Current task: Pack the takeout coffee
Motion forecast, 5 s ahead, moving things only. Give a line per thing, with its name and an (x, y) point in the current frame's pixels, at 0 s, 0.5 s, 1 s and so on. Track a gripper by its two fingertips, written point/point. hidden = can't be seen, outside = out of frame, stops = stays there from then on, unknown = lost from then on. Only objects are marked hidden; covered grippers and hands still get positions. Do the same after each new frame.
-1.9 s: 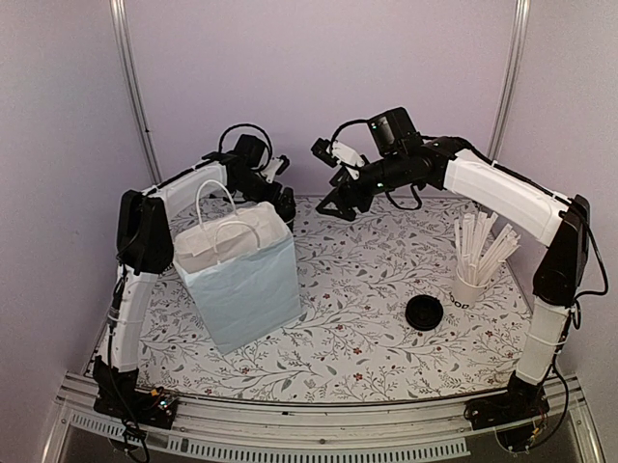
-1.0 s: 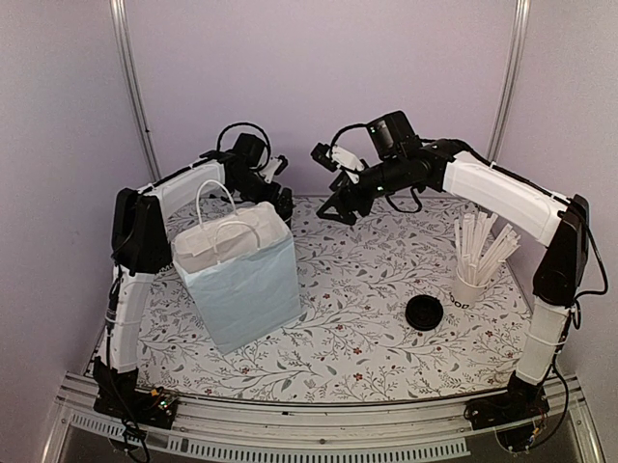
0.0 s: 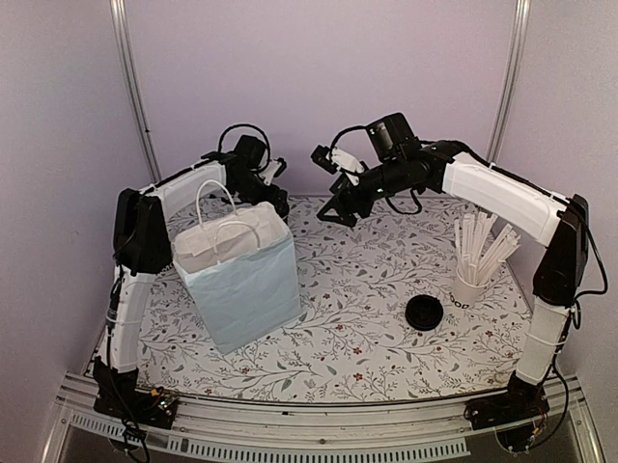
black lidded coffee cup: (277, 216) (294, 192) (323, 151) (350, 218) (366, 294) (368, 314) stops
robot's left gripper: (264, 201)/(286, 210) (263, 179)/(284, 187) (285, 99)/(310, 111) (356, 204)/(374, 230) (370, 281)/(383, 308) (371, 288)/(385, 317) (375, 221)/(395, 257) (280, 113)/(316, 139) (227, 132)/(266, 145) (222, 134)/(260, 145) (223, 141)/(261, 152)
robot's right gripper: (320, 216)/(333, 192) (321, 215)/(335, 190) (377, 171)/(395, 148) (414, 156)/(433, 137) (413, 169)/(432, 150) (413, 175)/(430, 156) (413, 195)/(424, 172) (384, 265)/(377, 230) (379, 305)/(365, 269) (377, 318)/(362, 282) (374, 321)/(360, 289)

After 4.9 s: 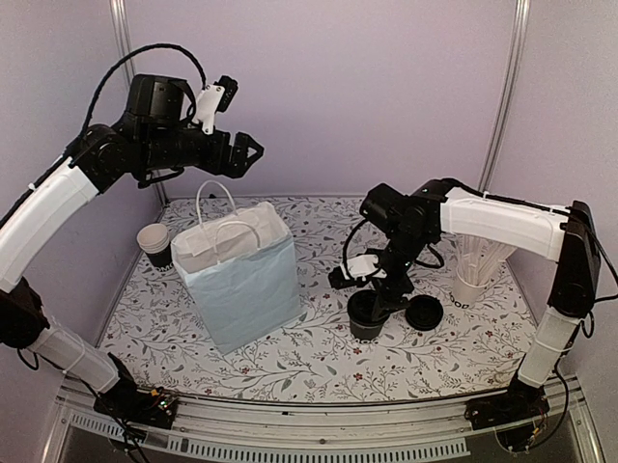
light blue paper bag: (239, 275) (239, 275) (239, 275) (239, 275) (239, 275) (243, 277) (258, 282) (280, 287) (293, 306) (295, 310) (287, 301)
black lidded coffee cup: (368, 314) (368, 314) (368, 313) (358, 269) (354, 236) (311, 208) (288, 212) (300, 253) (318, 272) (320, 283) (309, 289)
brown cardboard cup carrier: hidden hidden hidden hidden hidden hidden hidden (270, 308) (290, 308) (293, 309) (282, 311)
robot's left gripper: (223, 140)/(261, 151) (221, 145)/(258, 157) (203, 159)/(239, 164) (182, 178)/(212, 183) (194, 218)/(221, 224) (212, 226)/(215, 227) (231, 227)/(231, 227) (263, 234)/(263, 234) (256, 194)/(275, 206) (249, 244)/(270, 245) (258, 258)/(278, 258)
robot's right gripper: (374, 320)/(360, 287) (373, 324)/(360, 293) (372, 319)/(361, 292) (363, 276)/(355, 246) (359, 241)/(357, 211) (335, 169)/(339, 135) (297, 222)/(293, 184) (309, 262)/(301, 225) (334, 283)/(323, 245) (340, 308)/(326, 271) (313, 295)/(300, 255)

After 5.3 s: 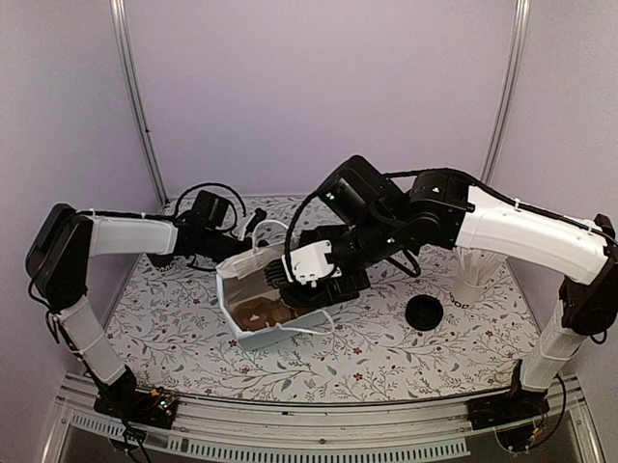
light blue paper bag: (281, 294) (292, 309) (293, 311) (295, 313) (296, 316) (296, 313) (298, 317) (299, 320) (297, 314) (290, 302) (287, 315)
black lidded coffee cup: (301, 292) (313, 302) (314, 304) (309, 306) (308, 308) (307, 309) (308, 313) (309, 316) (309, 315) (309, 314) (308, 326)
brown cardboard cup carrier: (274, 312) (281, 315) (281, 318) (279, 320) (279, 321) (278, 322) (279, 324) (280, 326) (280, 325) (279, 324) (283, 342)
robot's left gripper: (265, 265)/(283, 265) (276, 266)/(291, 266) (283, 272)/(297, 273) (288, 273)/(300, 274) (294, 272)/(302, 273) (302, 273)/(308, 275) (303, 274)/(309, 276) (304, 275)/(309, 276) (303, 275)/(309, 277) (277, 257)/(285, 256) (265, 253)/(274, 251)
robot's right gripper: (311, 301)/(298, 263) (331, 330)/(314, 293) (324, 318)/(311, 282) (318, 319)/(306, 285) (321, 319)/(308, 285) (318, 318)/(305, 284) (319, 322)/(306, 289) (323, 331)/(309, 298) (320, 330)/(307, 297) (314, 324)/(302, 294) (315, 337)/(302, 309)

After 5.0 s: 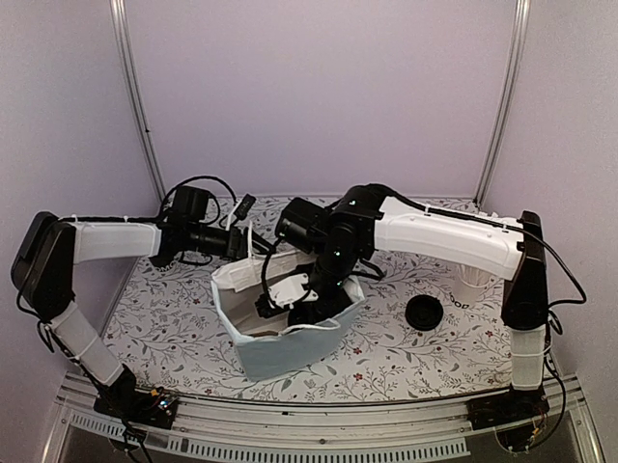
light blue paper bag: (287, 314) (289, 318) (289, 319) (289, 316) (290, 305) (292, 293) (296, 290) (291, 280) stops
black lidded coffee cup: (308, 326) (308, 330) (308, 331) (310, 329) (312, 319) (315, 305) (318, 304) hidden hidden hidden hidden
brown cardboard cup carrier: (283, 342) hidden hidden hidden hidden (289, 316) (293, 316) hidden hidden hidden hidden
robot's left gripper: (265, 252)/(274, 251) (261, 251)/(271, 249) (255, 252)/(266, 251) (222, 205)/(233, 215) (216, 228)/(225, 240) (238, 237)/(245, 247) (253, 236)/(258, 242) (261, 218)/(270, 225) (233, 181)/(251, 193) (219, 179)/(240, 188) (223, 187)/(243, 196)
robot's right gripper: (315, 336)/(301, 308) (314, 342)/(303, 314) (312, 343)/(302, 314) (312, 340)/(300, 306) (310, 337)/(296, 295) (309, 328)/(295, 283) (301, 300)/(285, 249) (320, 233)/(312, 177) (457, 180)/(471, 160) (485, 244)/(493, 219) (494, 265)/(501, 246)

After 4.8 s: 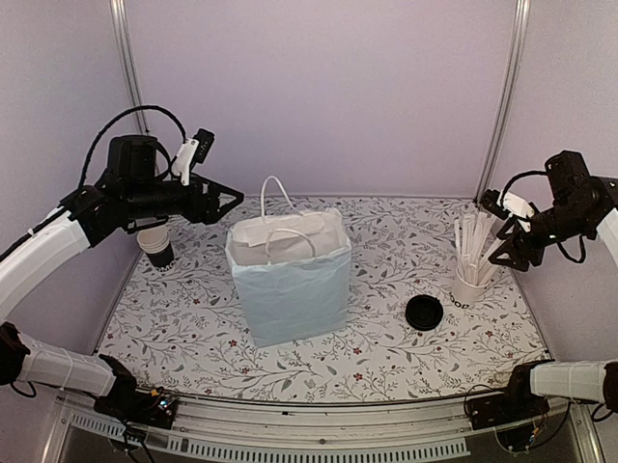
light blue paper bag: (290, 276) (290, 276) (290, 276) (290, 276) (290, 276) (290, 276) (290, 276) (290, 276) (294, 275) (296, 279) (287, 299)
black lidded coffee cup: hidden hidden hidden hidden hidden hidden hidden hidden hidden (309, 289) (292, 298)
white wrapped straw: (488, 258) (488, 260) (491, 240) (503, 174) (467, 149) (393, 171) (334, 216) (297, 253) hidden hidden (297, 318)
robot's left gripper: (221, 189)/(242, 197) (226, 191)/(245, 200) (229, 193)/(247, 201) (229, 190)/(247, 198) (228, 192)/(246, 200) (232, 208)/(249, 215) (248, 217)/(260, 222) (254, 219)/(260, 223) (259, 222)/(259, 222) (261, 237)/(261, 237) (252, 273)/(252, 273)
robot's right gripper: (491, 260)/(499, 237) (497, 264)/(500, 257) (508, 215)/(508, 215) (524, 156)/(524, 156) (503, 127)/(503, 127) (427, 144)/(427, 144) (369, 165)/(369, 165) (305, 225)/(301, 187) (395, 185)/(401, 158) (410, 193)/(421, 168) (409, 198)/(419, 173)

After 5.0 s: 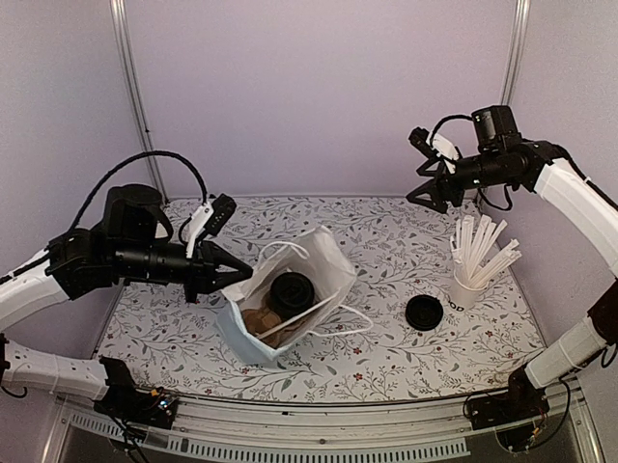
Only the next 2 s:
light blue paper bag: (286, 297) (305, 324) (309, 319) (294, 295) (278, 275)
black lidded coffee cup: (291, 297) (308, 306) (314, 301) (310, 291) hidden
white wrapped straw: (296, 317) (303, 328) (306, 324) (300, 315) hidden
brown cardboard cup carrier: (272, 321) (285, 323) (289, 318) (285, 308) hidden
robot's left gripper: (252, 273)/(252, 273) (289, 312)/(289, 312) (289, 302)/(289, 302) (258, 241)/(262, 247) (237, 208)/(252, 225)

